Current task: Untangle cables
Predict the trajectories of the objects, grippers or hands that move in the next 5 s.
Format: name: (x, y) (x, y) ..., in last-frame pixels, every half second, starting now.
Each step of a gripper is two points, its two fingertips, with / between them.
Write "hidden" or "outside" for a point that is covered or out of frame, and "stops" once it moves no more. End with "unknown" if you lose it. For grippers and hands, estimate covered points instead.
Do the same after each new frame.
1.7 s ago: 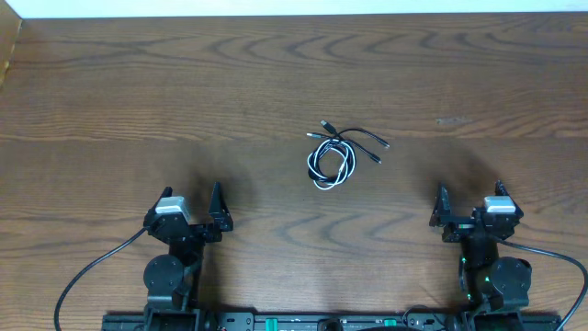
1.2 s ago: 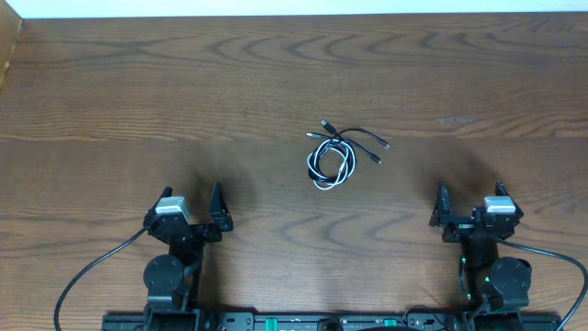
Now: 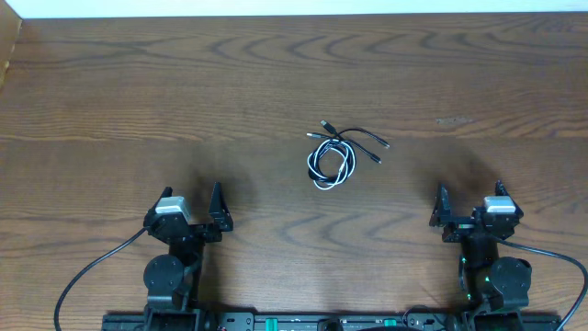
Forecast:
robot's left gripper: (172, 189)/(217, 185) (172, 189)/(217, 185) (168, 189)/(215, 185) (161, 181)/(209, 177) (154, 180)/(198, 171) (142, 187)/(186, 173) (132, 167)/(178, 146) (170, 142)/(213, 124) (188, 148)/(227, 133) (210, 142)/(213, 141) (192, 148)/(231, 135)

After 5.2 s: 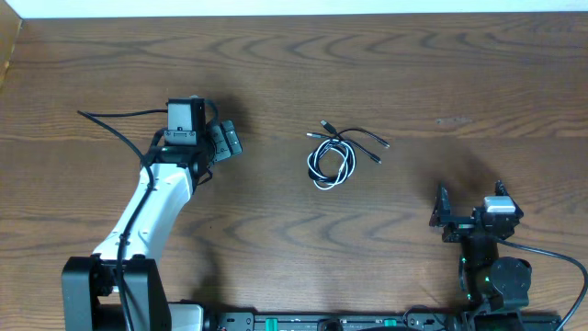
robot's right gripper: (442, 183)/(494, 183) (440, 184)/(492, 183) (440, 184)/(493, 183) (458, 158)/(514, 160) (428, 91)/(481, 83) (411, 78)/(459, 66) (424, 83)/(425, 82) (365, 123)/(379, 121) (344, 154)/(357, 151) (350, 127)/(350, 127) (351, 135)/(352, 135)

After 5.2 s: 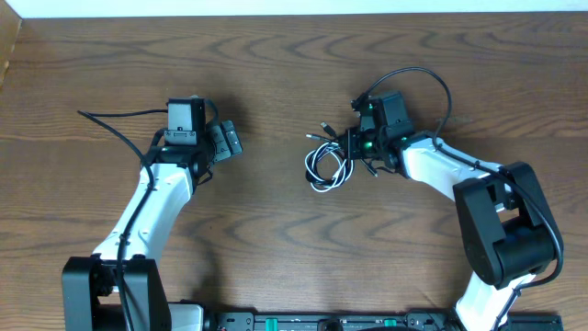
white coiled cable: (329, 165) (327, 167) (326, 167) (323, 169) (319, 171) (316, 173) (314, 174) (311, 176) stops
black coiled cable: (337, 156) (335, 158) (334, 158) (331, 160) (326, 164) (324, 165) (322, 166) (320, 167) (319, 168) (317, 169) (314, 170)
robot's left gripper: (192, 148)/(231, 135) (192, 148)/(231, 135) (192, 148)/(231, 135) (192, 148)/(231, 135) (192, 148)/(231, 135) (192, 148)/(231, 135) (192, 148)/(231, 135) (200, 128)/(238, 115) (247, 163)/(249, 162) (265, 175)/(279, 173) (275, 180)/(292, 175)
robot's right gripper: (340, 141)/(342, 141) (334, 142)/(342, 142) (327, 139)/(356, 140) (323, 142)/(352, 143) (331, 148)/(331, 148) (312, 153)/(327, 152) (317, 158)/(336, 156) (320, 161)/(340, 158) (329, 159)/(331, 159) (327, 164)/(334, 164) (316, 169)/(328, 168)

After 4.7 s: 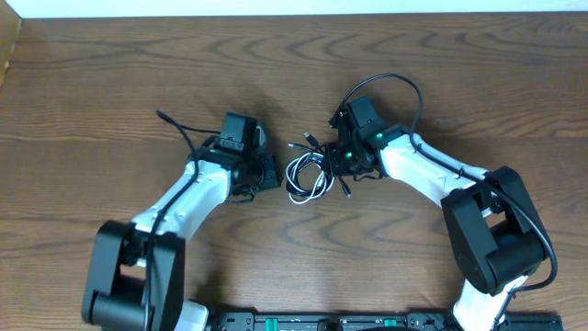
robot's left gripper: (267, 180)/(282, 177) (276, 179)/(293, 174) (283, 188)/(294, 184) (298, 176)/(299, 176) (300, 162)/(301, 162) (297, 165)/(302, 165) (283, 179)/(303, 179) (281, 181)/(300, 176) (277, 180)/(309, 170) (286, 181)/(297, 177) (282, 177)/(284, 176)
robot's right gripper: (322, 166)/(331, 166) (316, 169)/(329, 168) (312, 166)/(336, 164) (315, 161)/(345, 159) (336, 146)/(358, 146) (339, 136)/(339, 136) (339, 138)/(344, 138) (336, 140)/(343, 140) (334, 143)/(337, 143) (332, 143)/(342, 142) (326, 147)/(335, 146)

